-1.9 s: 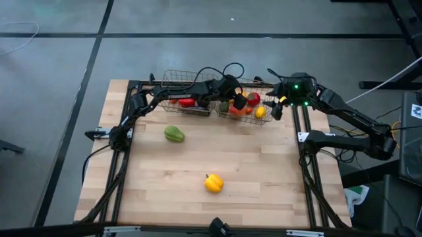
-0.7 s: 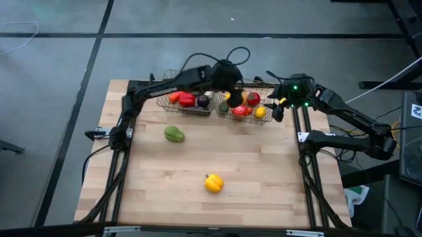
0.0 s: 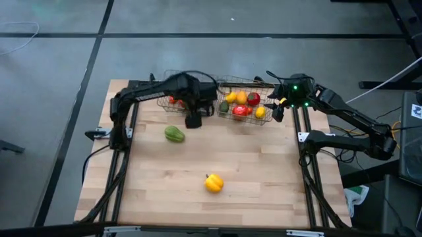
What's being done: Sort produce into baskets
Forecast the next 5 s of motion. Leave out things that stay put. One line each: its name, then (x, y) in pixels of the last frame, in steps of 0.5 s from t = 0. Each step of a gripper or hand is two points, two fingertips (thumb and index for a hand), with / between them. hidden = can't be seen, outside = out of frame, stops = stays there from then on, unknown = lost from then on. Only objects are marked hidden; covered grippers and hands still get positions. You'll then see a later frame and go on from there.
robot's left gripper: (194, 104)/(195, 116) (185, 121)/(184, 133) (184, 127)/(181, 138) (182, 129)/(180, 139) (184, 129)/(182, 140) (184, 129)/(180, 139) (184, 129)/(181, 140) (182, 130)/(181, 142) (183, 129)/(183, 143) (184, 128)/(182, 142) (180, 130)/(177, 144)

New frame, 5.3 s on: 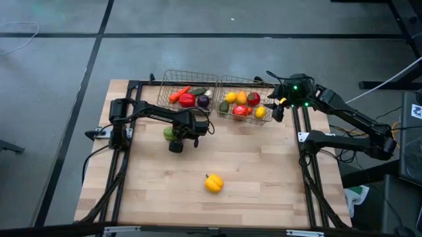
green chayote: (173, 134) (178, 133) (183, 132) (196, 117) (205, 92) (203, 88) (199, 88) stops
robot's left gripper: (179, 130)/(176, 142) (178, 130)/(176, 140) (185, 130)/(185, 140) (206, 116)/(207, 127) (212, 90)/(215, 101) (205, 77)/(209, 86) (203, 83)/(206, 92) (201, 78)/(206, 87) stops

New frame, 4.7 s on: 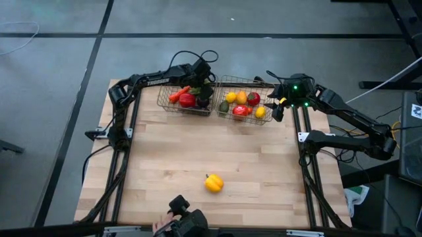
human hand: (179, 217)/(171, 213) (181, 219)/(173, 214) (185, 232)/(178, 224) outside outside outside outside outside outside outside outside
robot's left gripper: (201, 79)/(208, 87) (202, 79)/(209, 89) (209, 79)/(215, 91) (223, 106)/(225, 119) (219, 142)/(216, 154) (212, 159)/(207, 172) (212, 169)/(206, 183) (216, 172)/(210, 186) stops
robot's right gripper: (265, 104)/(268, 97) (265, 104)/(268, 97) (265, 104)/(268, 97) (265, 104)/(268, 97) (264, 103)/(267, 96) (259, 121)/(260, 116) (255, 133)/(256, 125) (243, 157)/(242, 148) (234, 168)/(233, 159) (231, 167)/(231, 157) (243, 150)/(243, 140)

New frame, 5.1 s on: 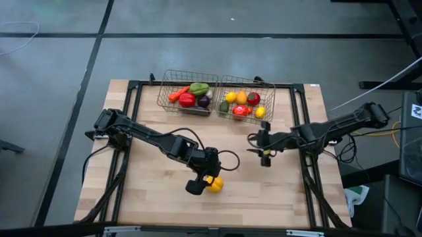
robot's right gripper: (246, 149)/(247, 140) (255, 141)/(255, 133) (260, 141)/(260, 134) stops

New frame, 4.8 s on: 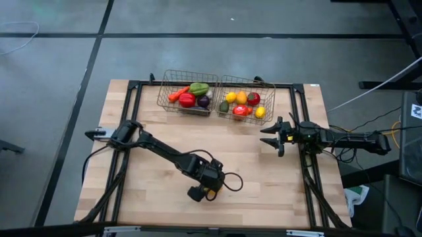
yellow bell pepper: (211, 187) (212, 182) (213, 177) (214, 172) (214, 132) (208, 109) (203, 96) (202, 99) (202, 101) (202, 103) (198, 103)
robot's left gripper: (219, 178)/(208, 193) (219, 178)/(209, 192) (220, 177)/(211, 190) (221, 164)/(214, 178) (217, 127)/(213, 142) (205, 92)/(207, 106) (202, 92)/(205, 104) (202, 94)/(204, 106) (202, 97)/(204, 108) stops

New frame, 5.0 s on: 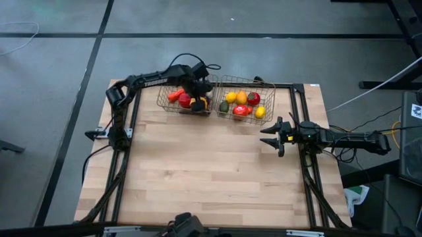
robot's left gripper: (203, 97)/(205, 110) (200, 84)/(200, 97) (188, 77)/(190, 92) (182, 100)/(182, 115) (176, 112)/(178, 127) (175, 116)/(177, 125) (170, 118)/(170, 122) (167, 120)/(167, 120) stops

